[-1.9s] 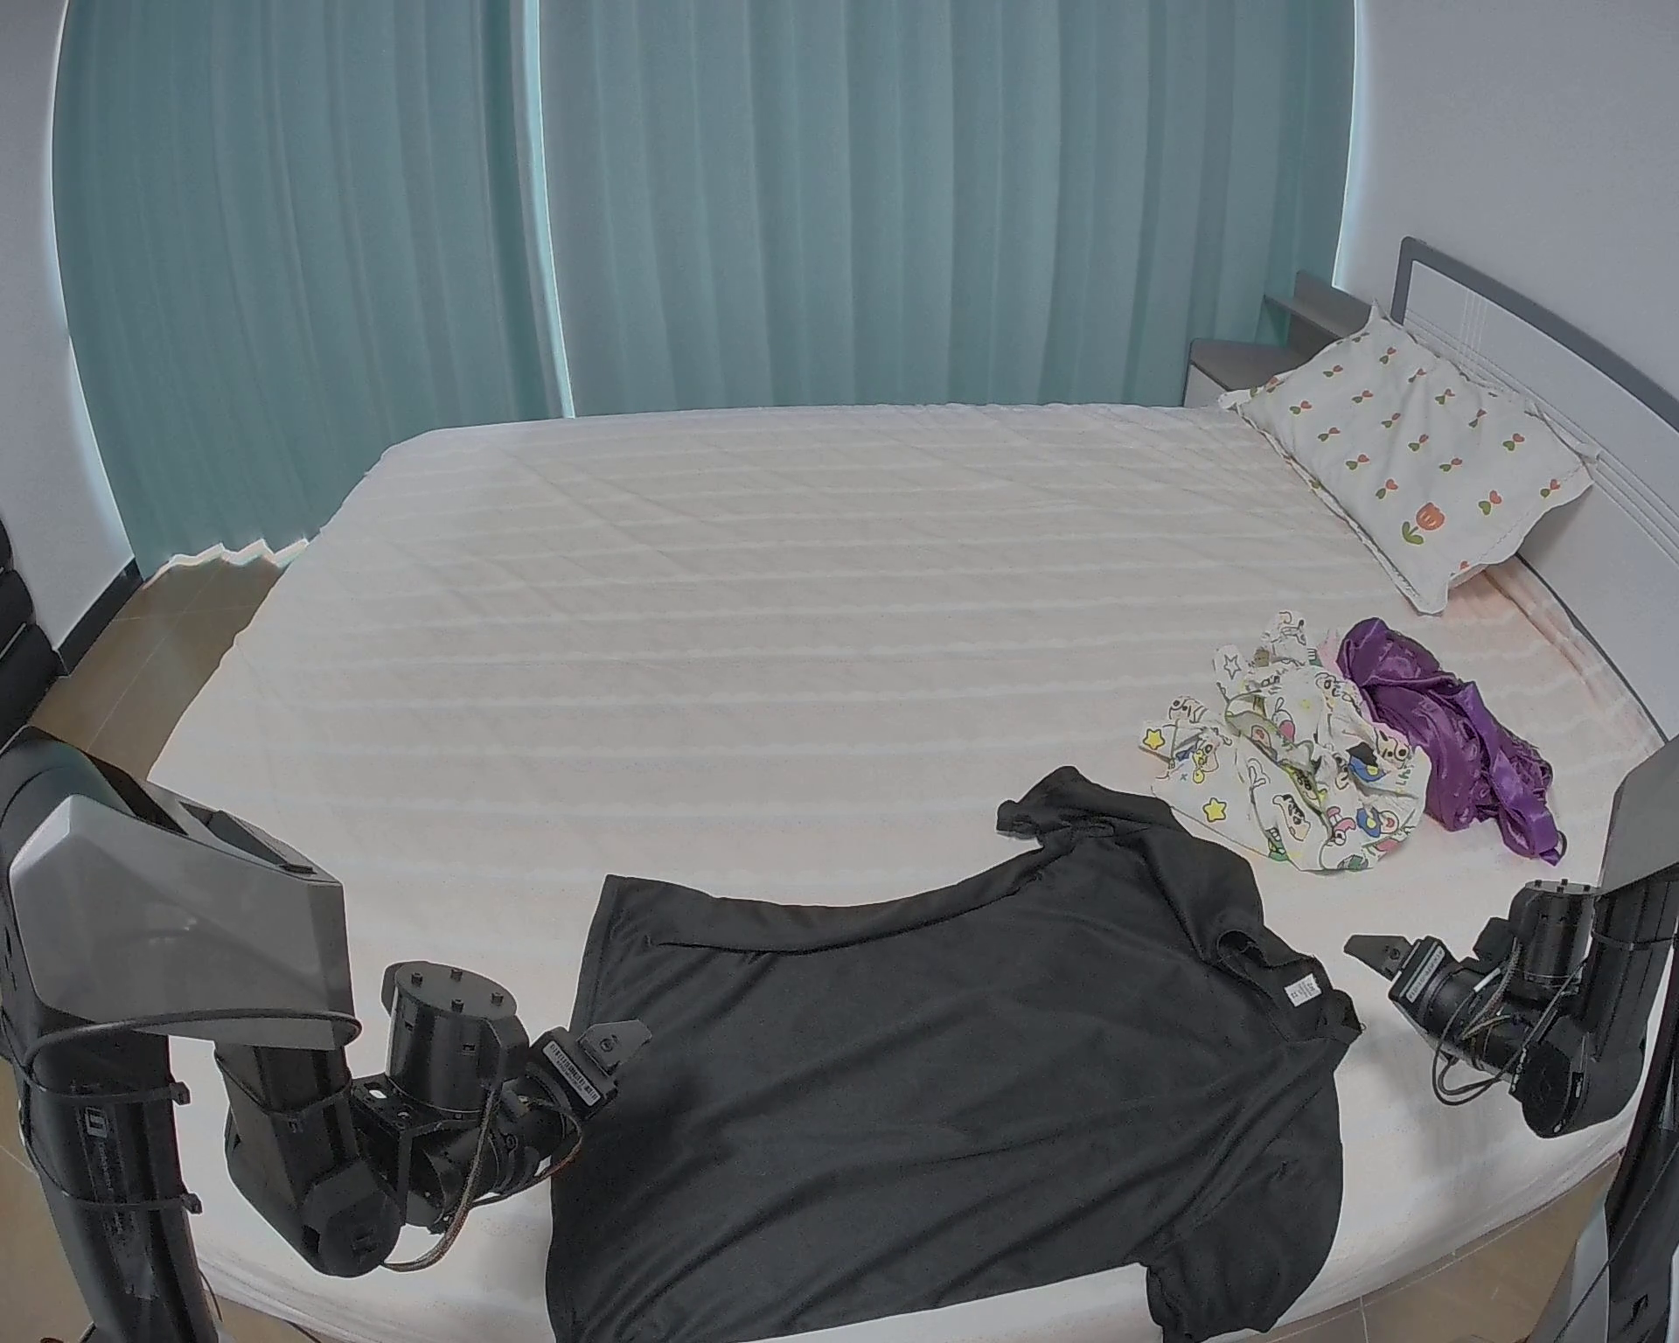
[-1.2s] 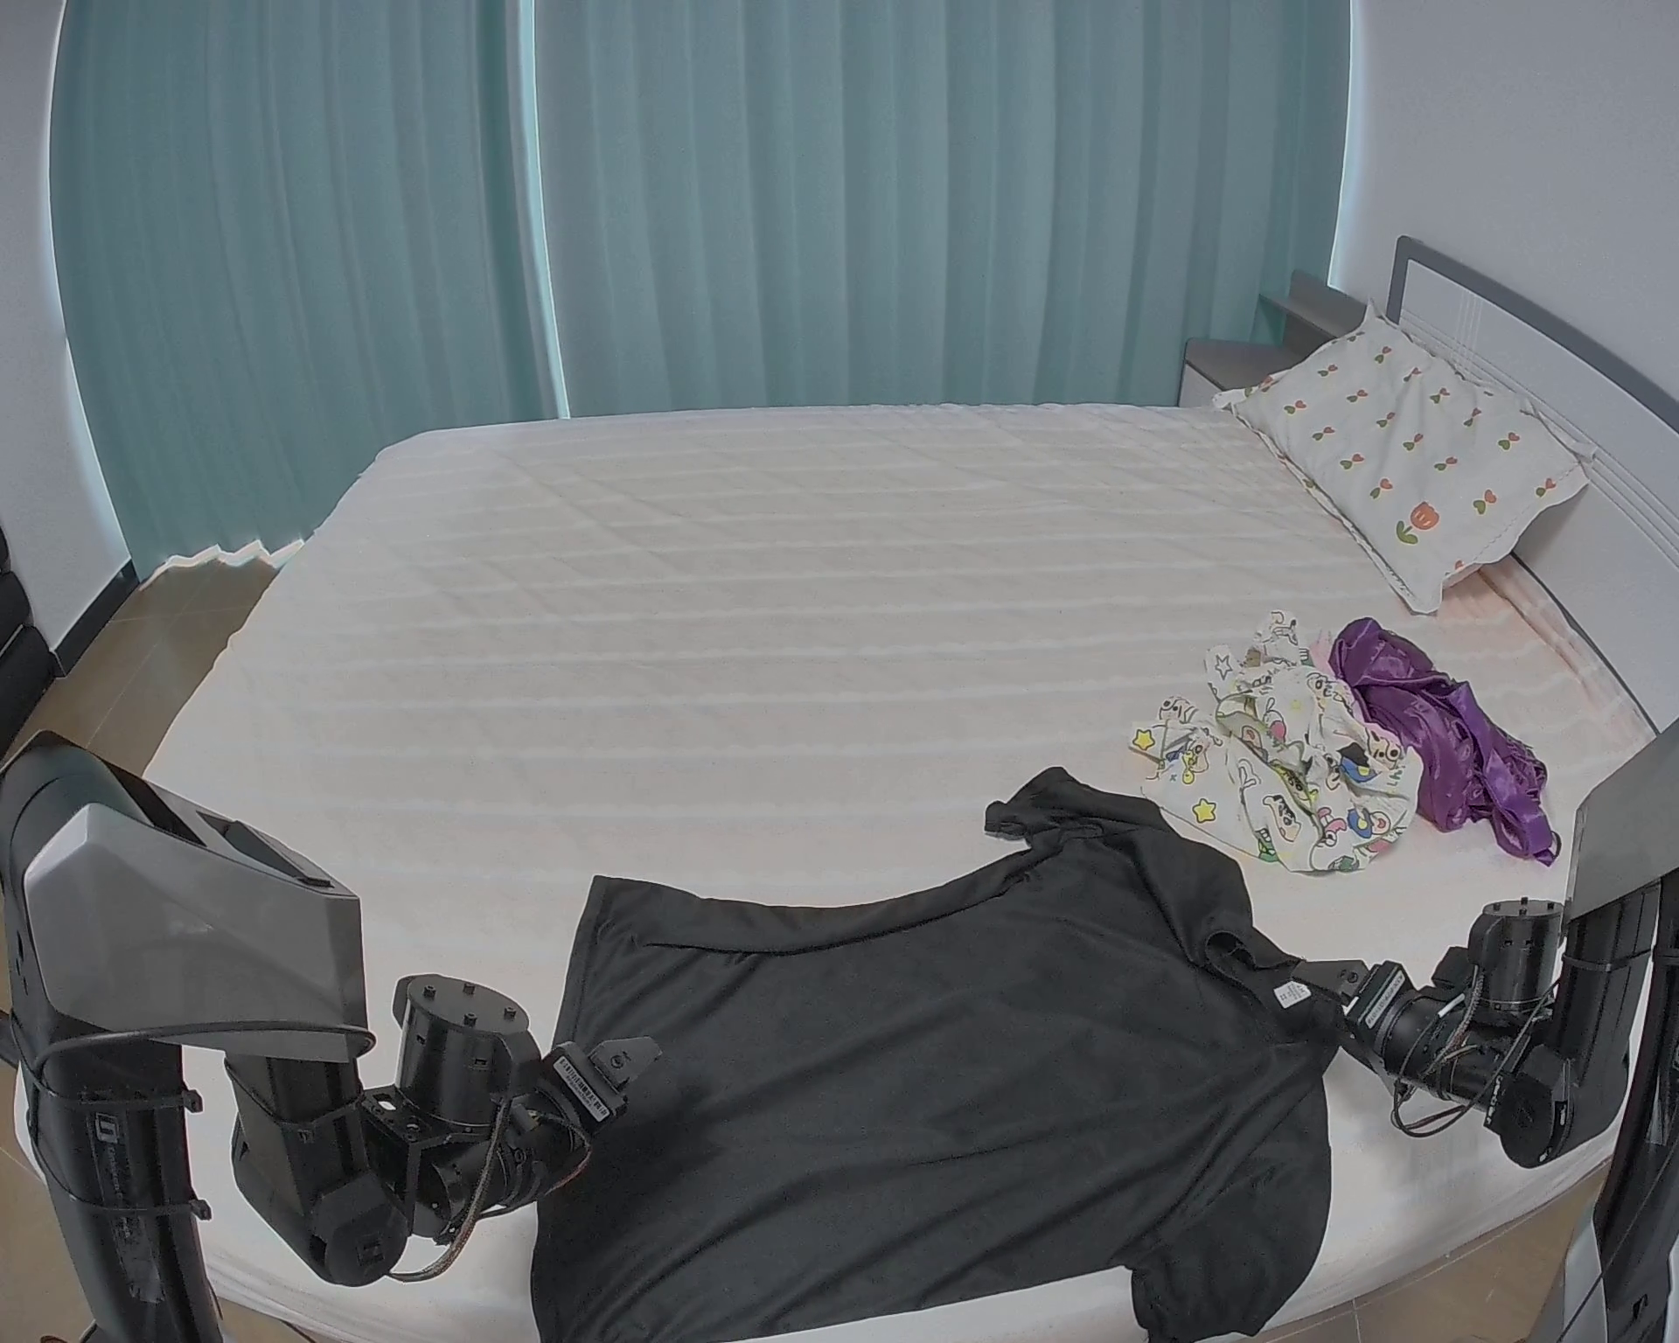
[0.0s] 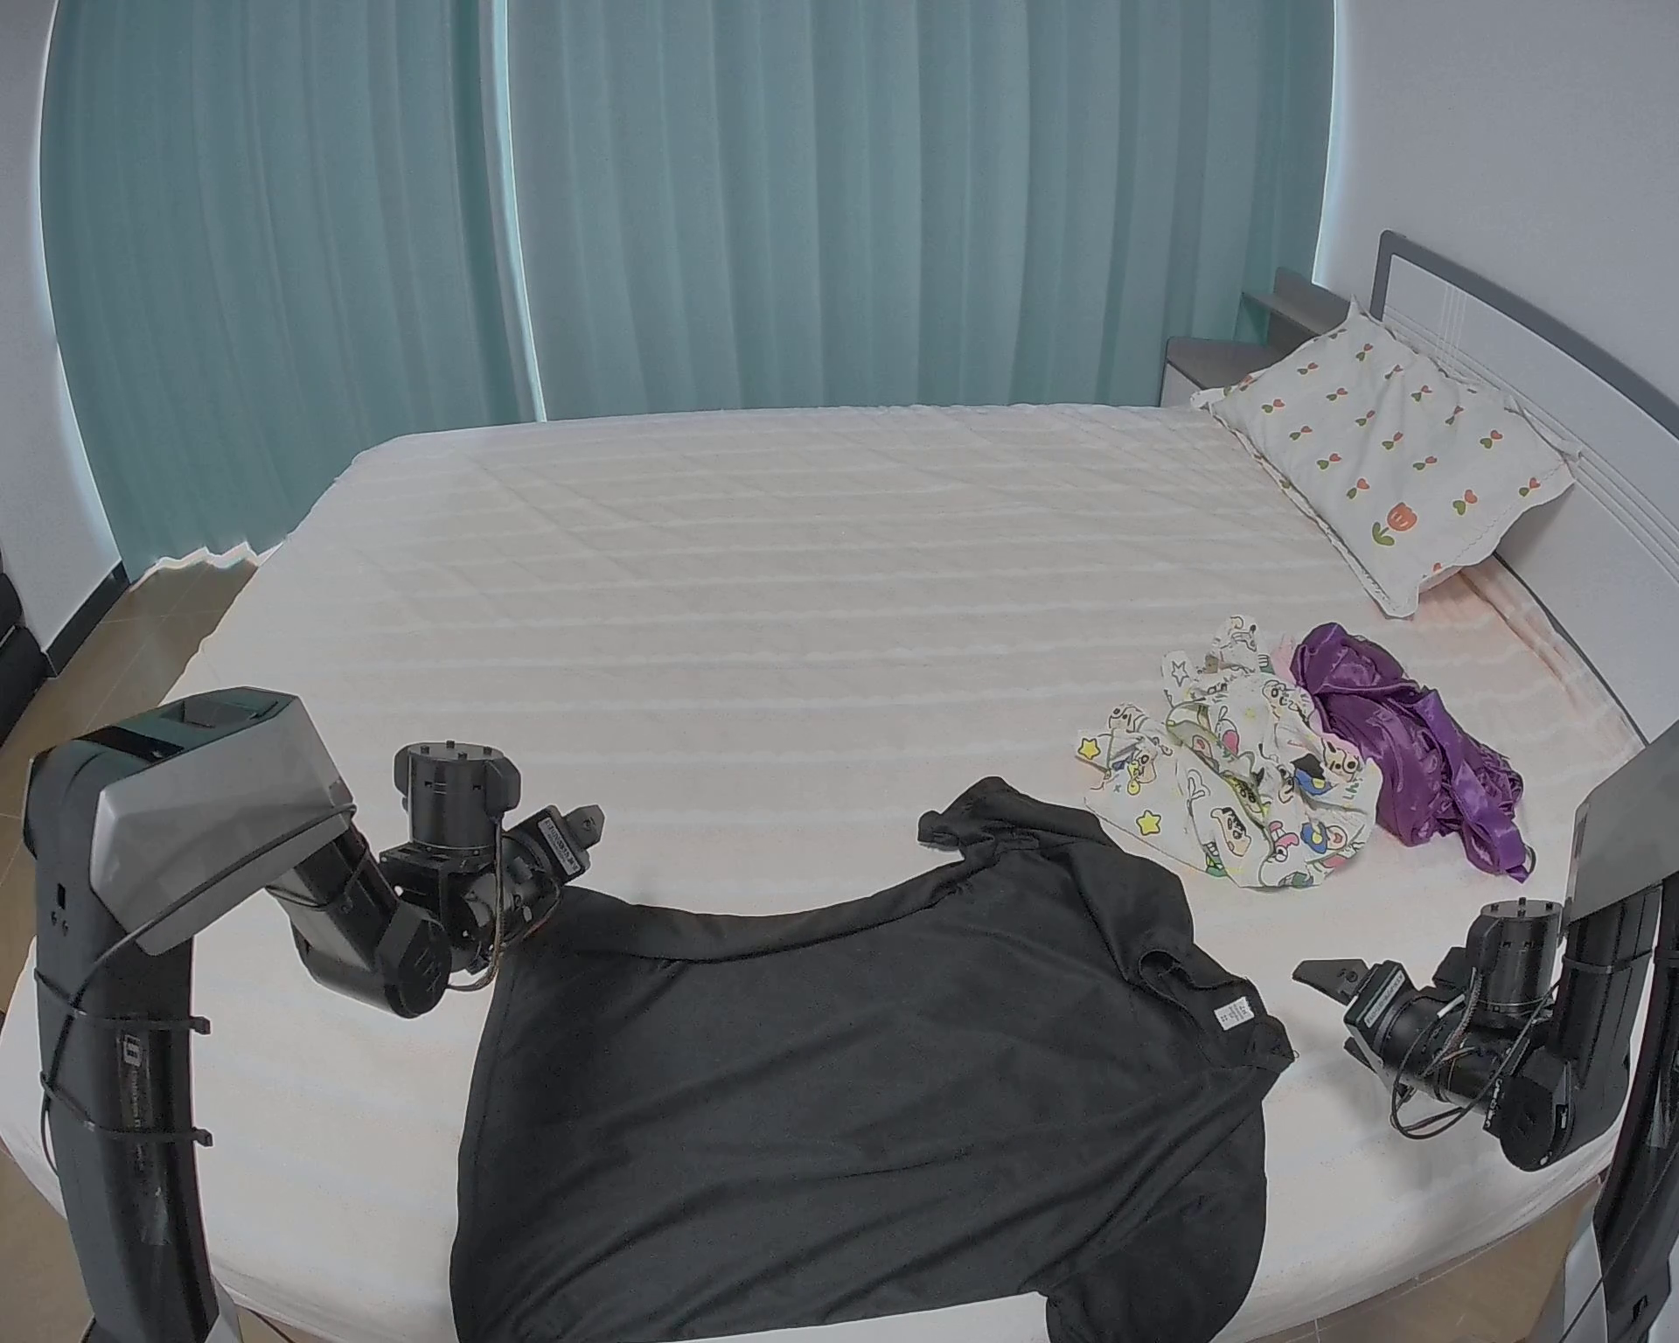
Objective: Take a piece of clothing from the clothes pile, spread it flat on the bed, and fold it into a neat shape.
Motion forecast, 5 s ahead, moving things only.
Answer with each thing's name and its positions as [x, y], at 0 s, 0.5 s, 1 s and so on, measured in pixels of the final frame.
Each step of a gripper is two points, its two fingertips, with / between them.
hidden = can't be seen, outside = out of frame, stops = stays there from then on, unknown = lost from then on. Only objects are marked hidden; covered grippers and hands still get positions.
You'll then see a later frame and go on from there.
black T-shirt: [876, 1102] [876, 1102] [873, 1094] [867, 1082] [866, 1081] [866, 1081] [866, 1081] [870, 1077] [871, 1076] [871, 1078] [871, 1054]
robot's left gripper: [504, 872]/[594, 819] [513, 895]/[598, 852] [517, 873]/[521, 870] [465, 844]/[469, 841] [432, 873]/[496, 828] [455, 880]/[521, 812] [457, 885]/[523, 818] [458, 891]/[525, 824] [461, 894]/[527, 826] [464, 882]/[532, 813] [475, 937]/[552, 869]
robot's right gripper: [1301, 969]/[1349, 1040] [1286, 980]/[1338, 1048] [1284, 960]/[1336, 1027] [1256, 894]/[1311, 957] [1162, 816]/[1227, 878] [1115, 855]/[1195, 899] [1148, 867]/[1156, 872] [1150, 797]/[1154, 799] [1117, 795]/[1195, 827] [1171, 836]/[1245, 881] [1230, 879]/[1298, 935]

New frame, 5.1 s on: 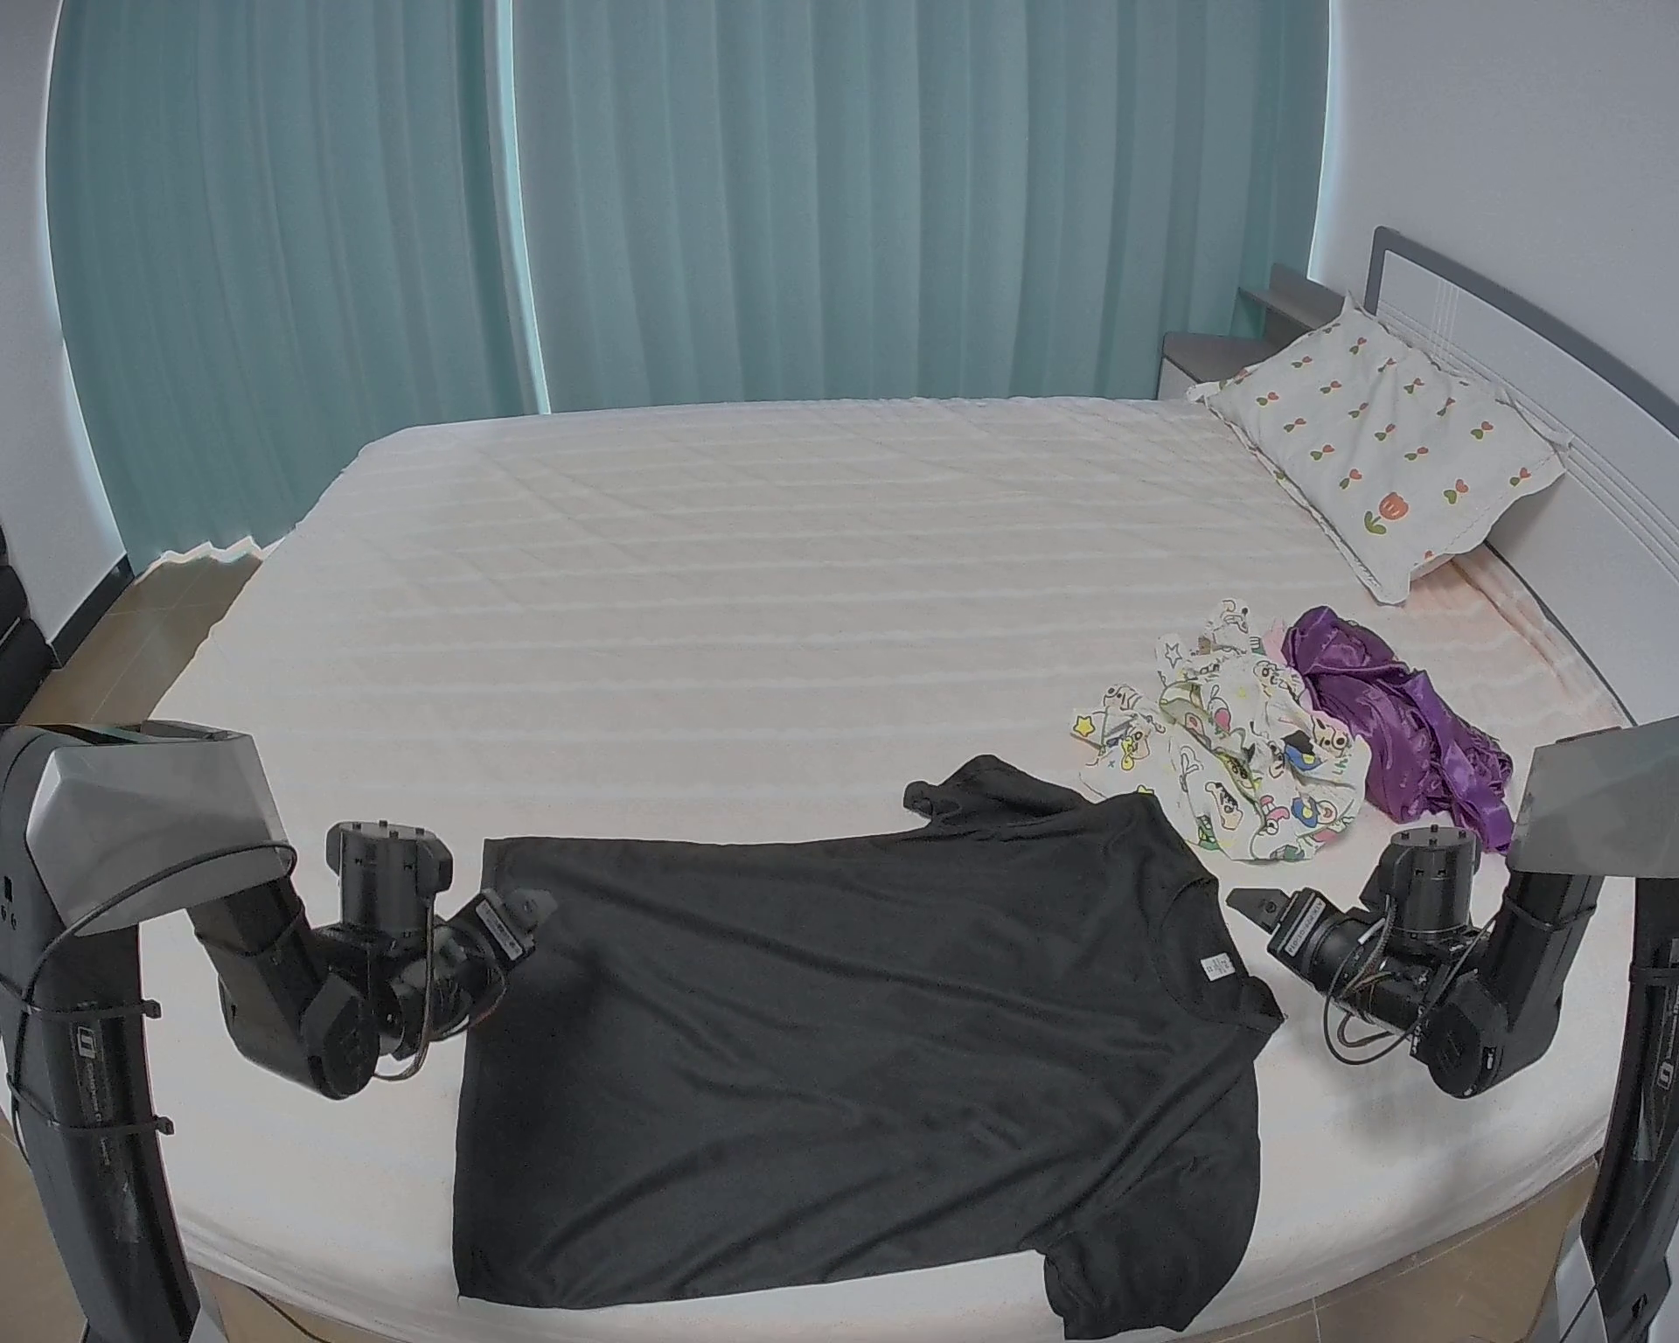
black T-shirt: [871, 1047] [871, 973] [871, 963] [871, 963] [875, 963] [891, 969] [895, 973] [895, 973] [897, 992] [901, 1043] [917, 1059]
robot's left gripper: [470, 971]/[550, 904] [461, 1062]/[547, 1002] [467, 1078]/[552, 1019] [466, 1067]/[551, 1008] [455, 1045]/[537, 984] [453, 1049]/[537, 990] [435, 1097]/[534, 1062] [447, 1117]/[548, 1085] [445, 1071]/[542, 1033] [443, 1063]/[539, 1022] [439, 1064]/[531, 1017]
robot's right gripper: [1235, 895]/[1303, 951] [1234, 1014]/[1303, 1065] [1187, 1044]/[1260, 1085] [1176, 1051]/[1234, 1079] [1216, 1075]/[1220, 1076] [1268, 1127]/[1272, 1128] [1267, 1149]/[1272, 1149] [1240, 1107]/[1326, 1121] [1261, 1054]/[1344, 1074] [1260, 1051]/[1341, 1073] [1258, 1038]/[1336, 1067]

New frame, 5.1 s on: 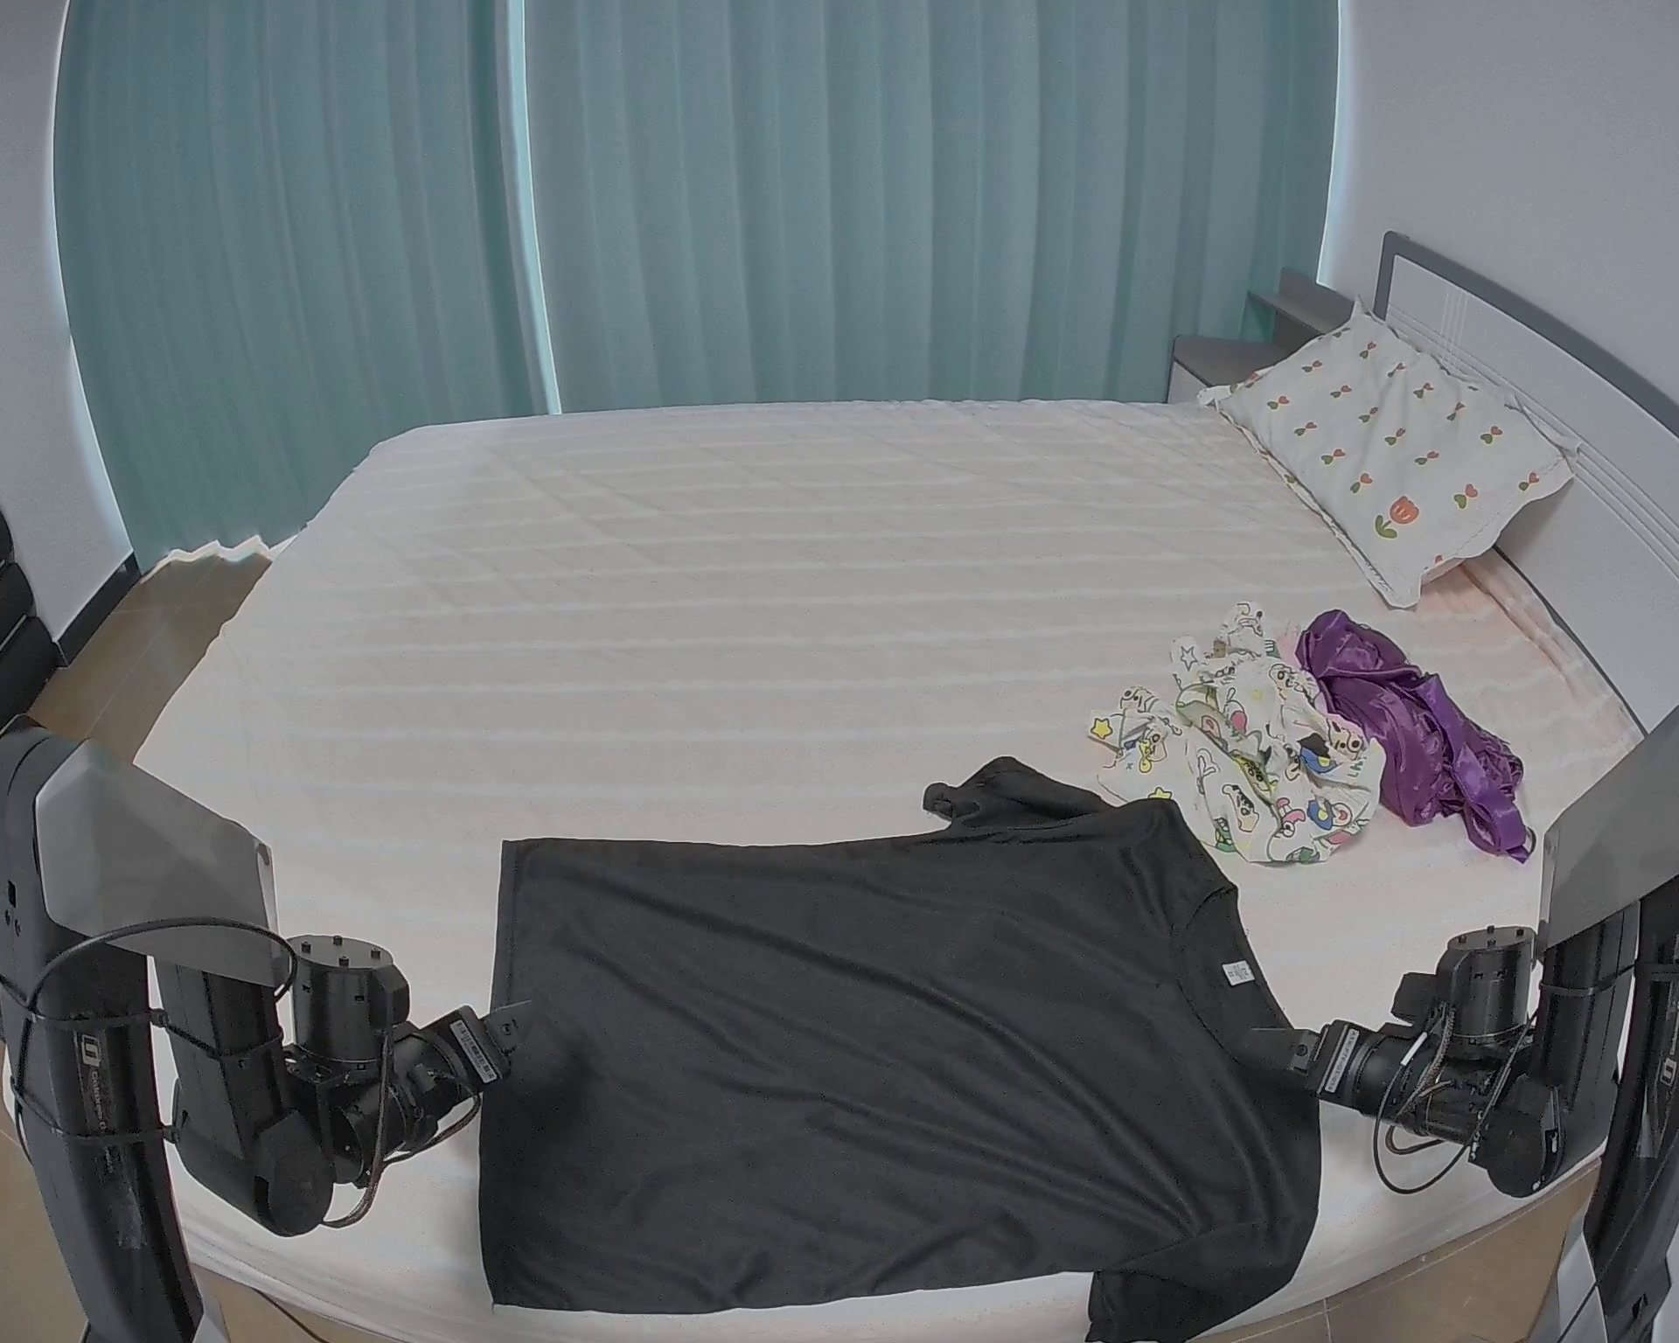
black T-shirt: [921, 1060] [930, 1075] [940, 1091] [942, 1099] [942, 1099] [944, 1094] [949, 1081] [947, 1082] [944, 1086] [944, 1052] [942, 973]
robot's left gripper: [435, 1059]/[527, 1011] [427, 1068]/[508, 1003] [426, 1076]/[505, 1009] [436, 1093]/[515, 1025] [440, 1104]/[518, 1037] [440, 1107]/[518, 1039] [440, 1107]/[518, 1039] [440, 1107]/[518, 1039] [441, 1107]/[518, 1039] [448, 1128]/[529, 1063] [476, 1156]/[563, 1095]
robot's right gripper: [1256, 1036]/[1333, 1064] [1250, 949]/[1320, 990] [1183, 850]/[1259, 895] [1089, 791]/[1171, 832] [1052, 799]/[1134, 837] [1084, 823]/[1097, 829] [1114, 718]/[1118, 721] [1132, 707]/[1146, 718] [1110, 733]/[1184, 786] [1161, 831]/[1238, 891] [1242, 882]/[1303, 958]

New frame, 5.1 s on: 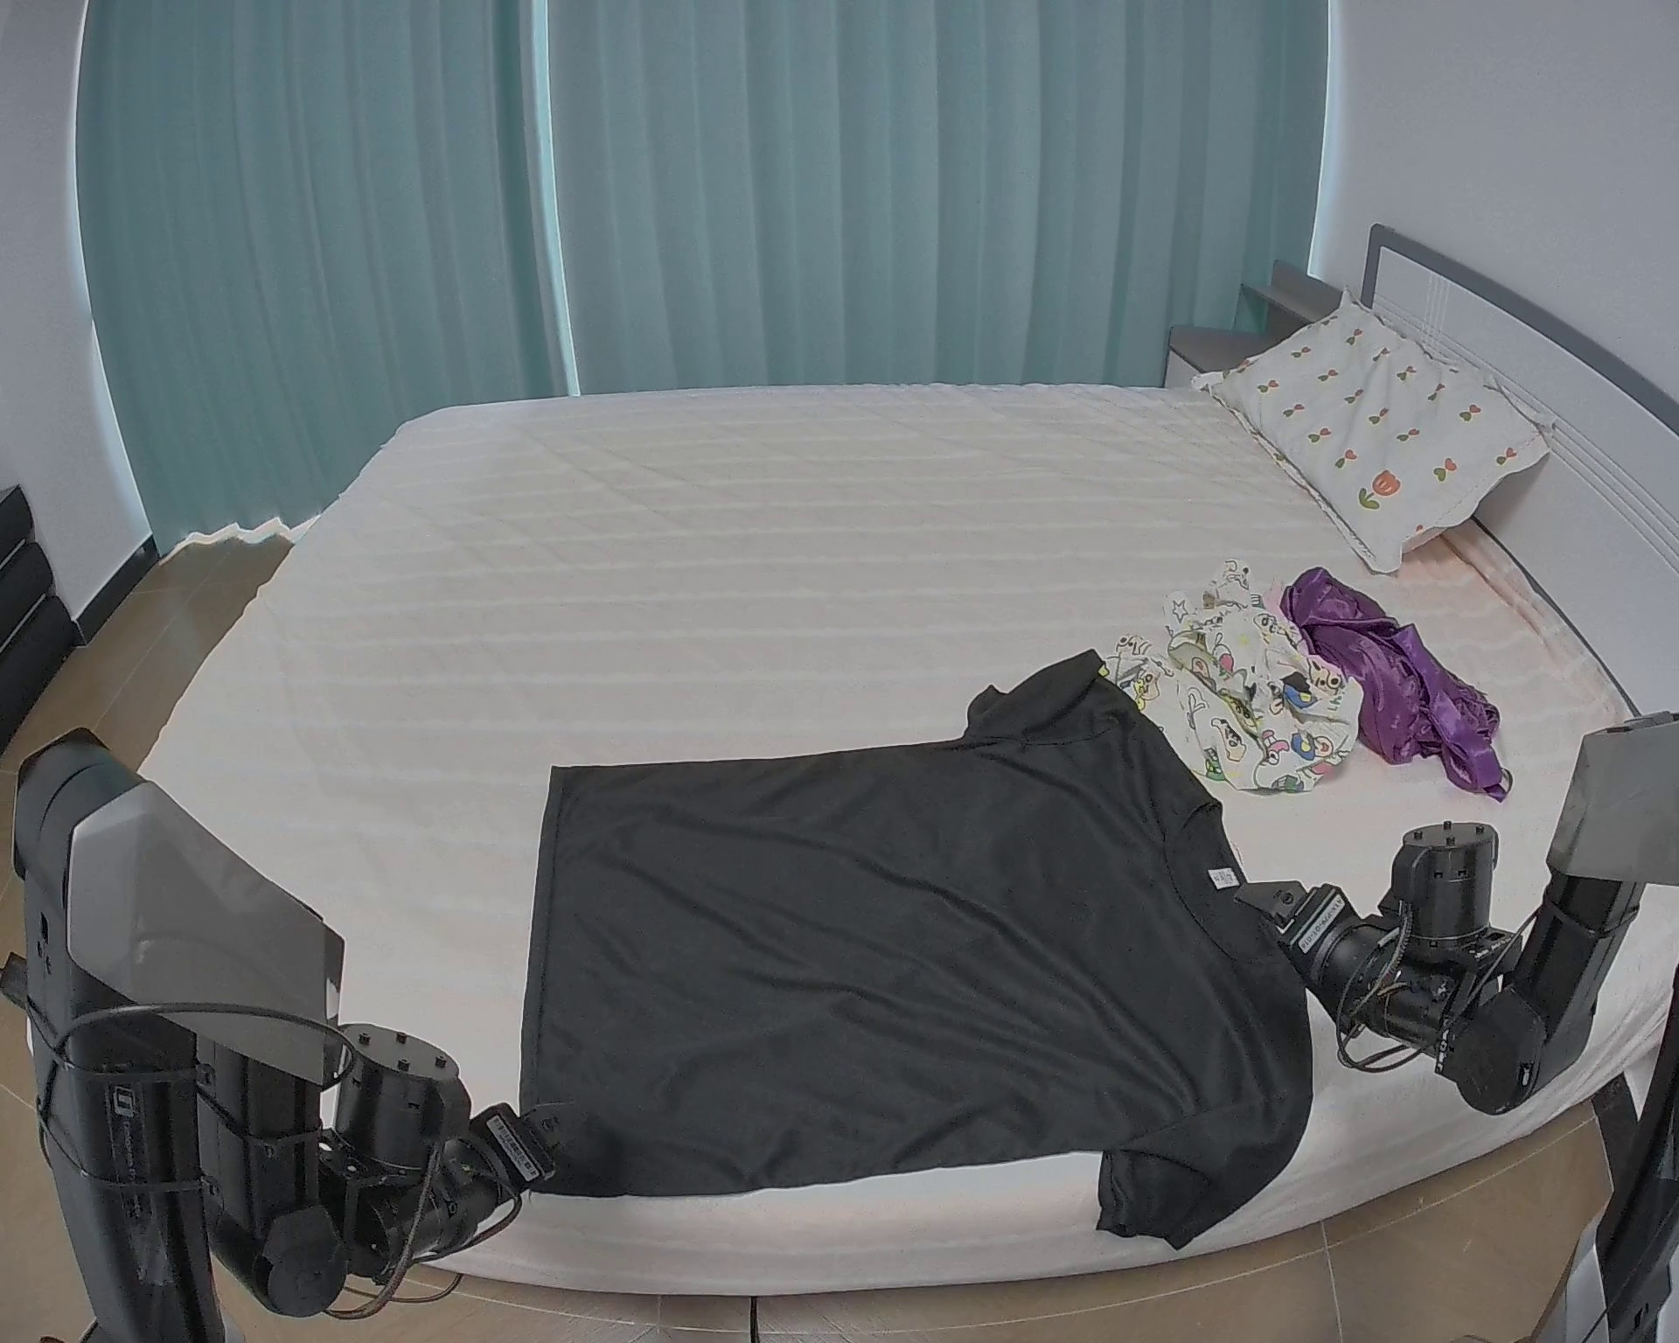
black T-shirt: [942, 957] [939, 926] [939, 926] [935, 926] [931, 926] [929, 926] [929, 926] [929, 923] [925, 912] stops
robot's left gripper: [480, 1171]/[572, 1113] [507, 1181]/[612, 1138] [527, 1153]/[632, 1114] [560, 1129]/[581, 1120] [506, 1112]/[513, 1109] [519, 1112]/[526, 1109] stops
robot's right gripper: [1245, 892]/[1304, 971] [1244, 914]/[1297, 993] [1243, 926]/[1296, 1003] [1242, 952]/[1301, 1022] [1269, 996]/[1332, 1051] [1239, 1000]/[1301, 1047] [1223, 997]/[1291, 1031] [1266, 962]/[1270, 964] [1255, 909]/[1259, 911] [1209, 850]/[1276, 880] [1232, 907]/[1293, 945]

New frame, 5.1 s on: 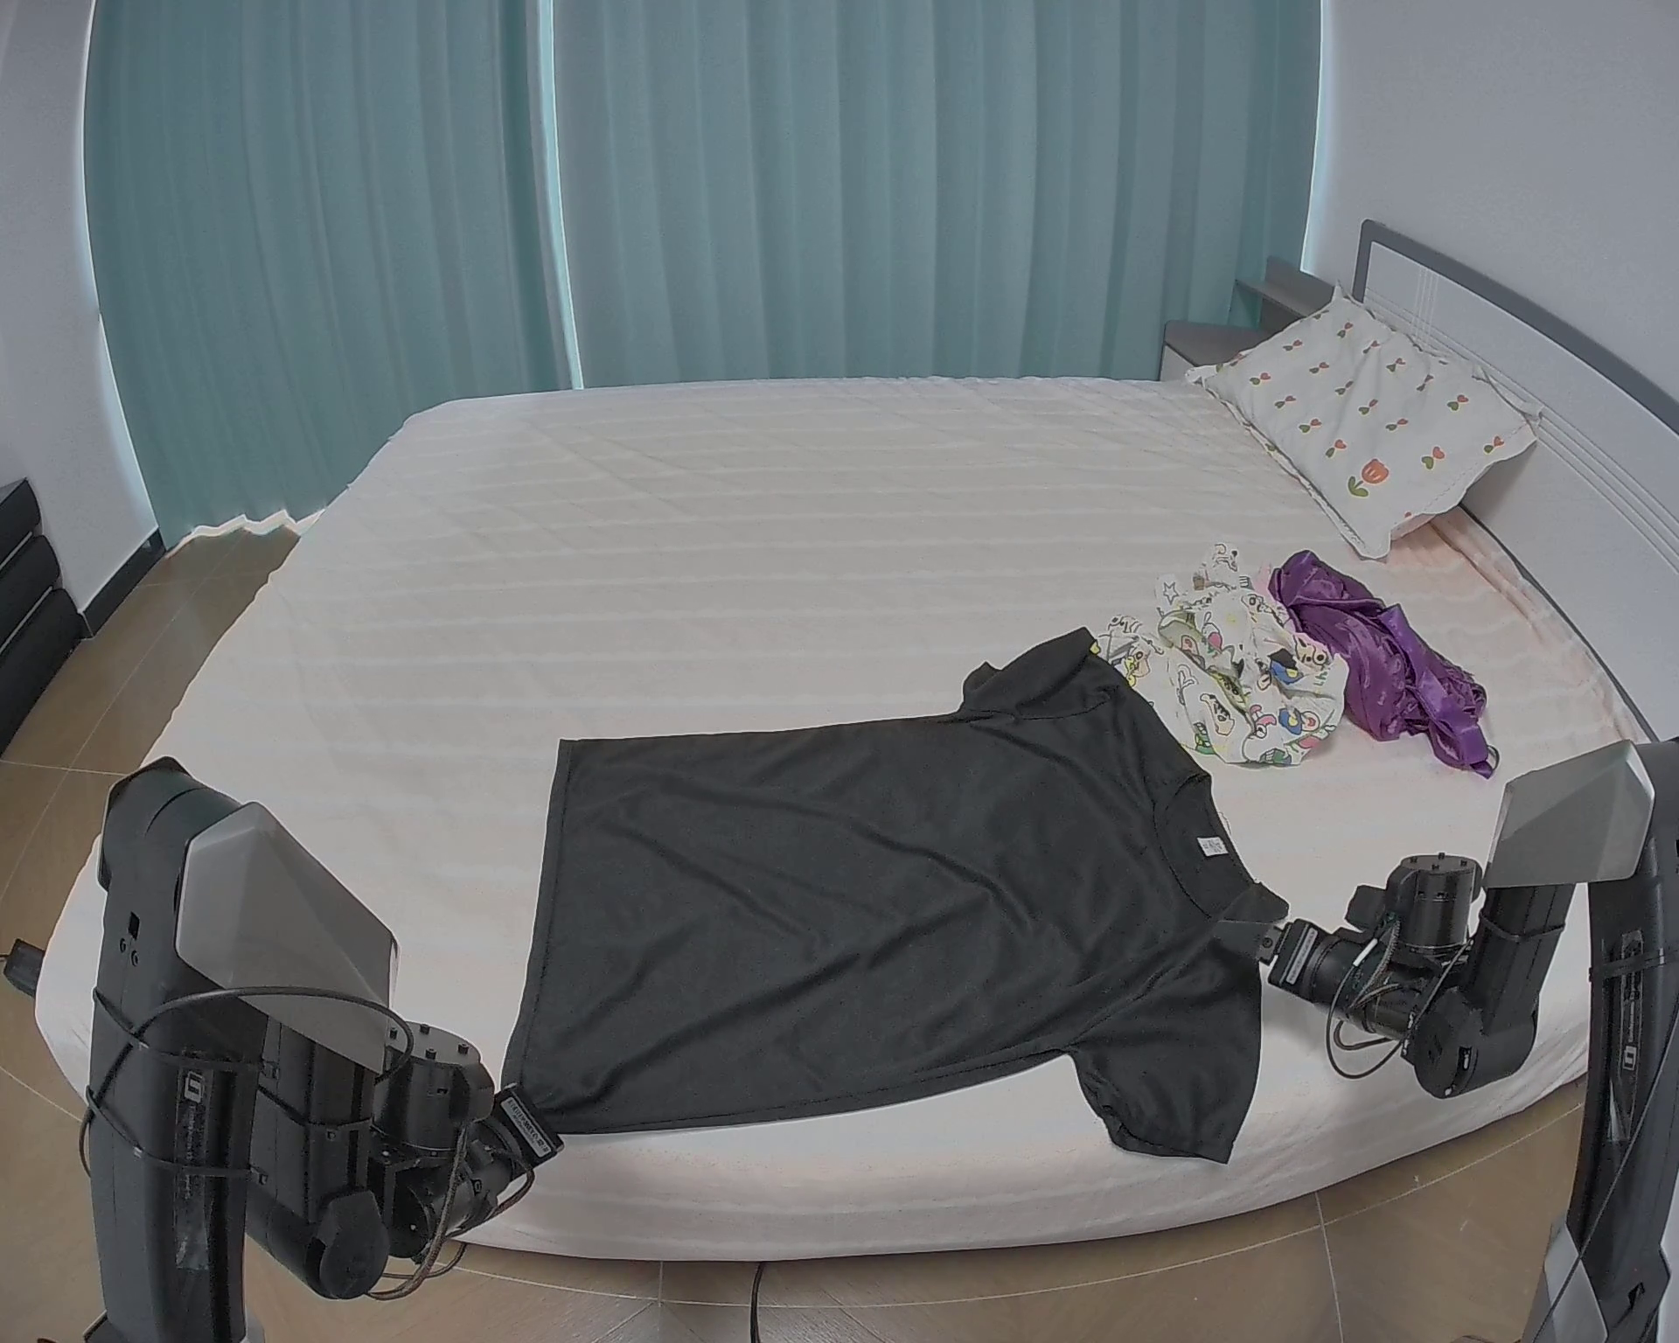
robot's left gripper: [522, 1122]/[528, 1118] [522, 1123]/[528, 1119] [522, 1124]/[528, 1120] [523, 1124]/[529, 1121] [522, 1128]/[528, 1124] [521, 1128]/[527, 1125] [521, 1128]/[527, 1125] [521, 1129]/[528, 1125] [508, 1117]/[514, 1113] [481, 1095]/[488, 1091] [474, 1136]/[482, 1134]
robot's right gripper: [1223, 926]/[1286, 961] [1221, 942]/[1230, 945] [1203, 892]/[1220, 898] [1223, 918]/[1290, 954] [1204, 990]/[1272, 1043] [1181, 1011]/[1253, 1061] [1152, 1040]/[1230, 1084] [1214, 1084]/[1218, 1086] [1283, 1117]/[1288, 1118] [1315, 1164]/[1320, 1164] [1316, 1189]/[1321, 1189]

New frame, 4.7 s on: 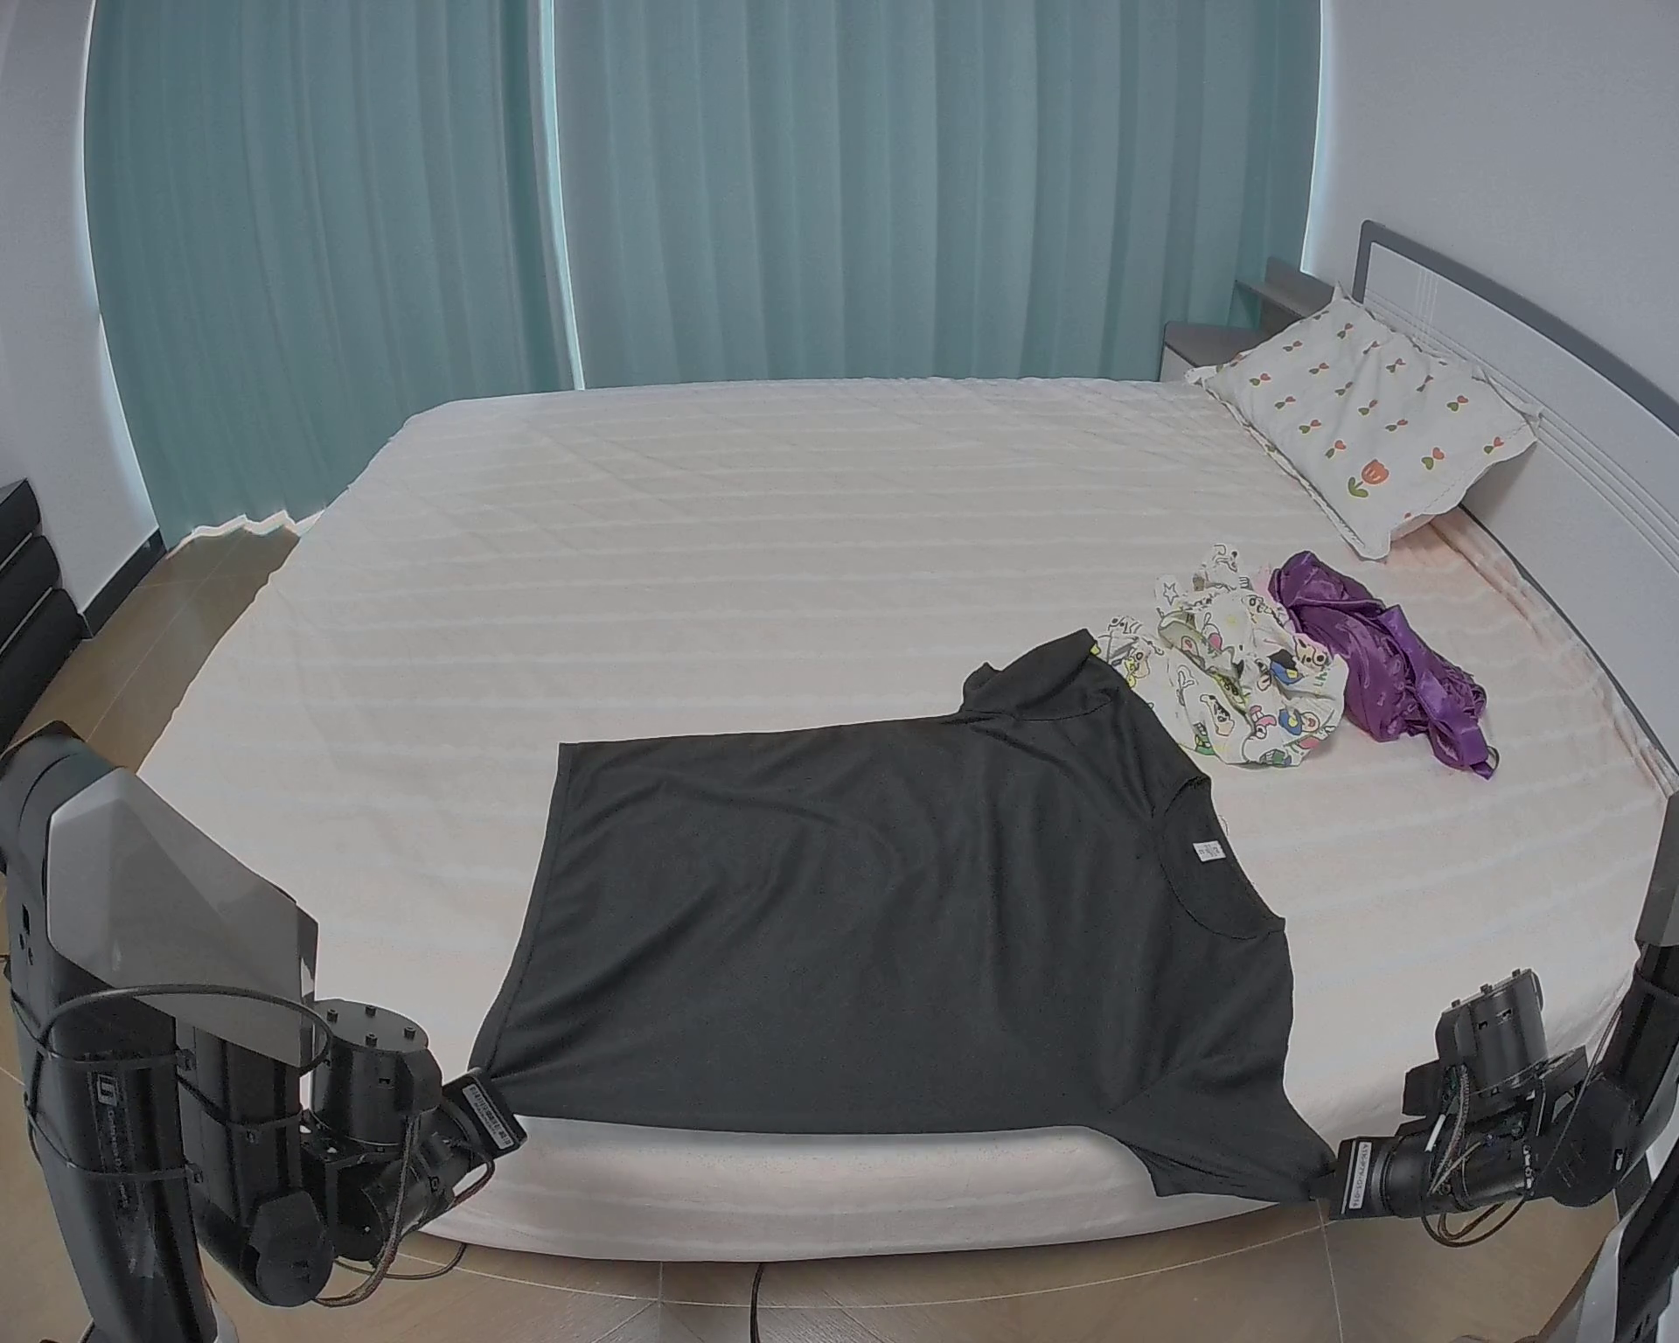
black T-shirt: [926, 929] [921, 952] [921, 963] [918, 950] [921, 928] [924, 907] [925, 892] stops
robot's left gripper: [478, 1097]/[485, 1094] [477, 1157]/[485, 1155] [485, 1196]/[493, 1194] [486, 1144]/[494, 1142] [488, 1058]/[495, 1056] [497, 1027]/[504, 1024] [505, 974]/[512, 970] [517, 935]/[524, 931] [534, 923]/[541, 919] [523, 928]/[572, 904] [464, 945]/[558, 894]
robot's right gripper: [1316, 1185]/[1322, 1185] [1318, 1209]/[1323, 1208] [1321, 1202]/[1327, 1202] [1323, 1109]/[1328, 1109] [1330, 966]/[1335, 967] [1312, 894]/[1317, 896] [1293, 847]/[1298, 848] [1279, 827]/[1284, 828] [1272, 819]/[1276, 821] [1259, 829]/[1263, 832] [1257, 835]/[1262, 837]

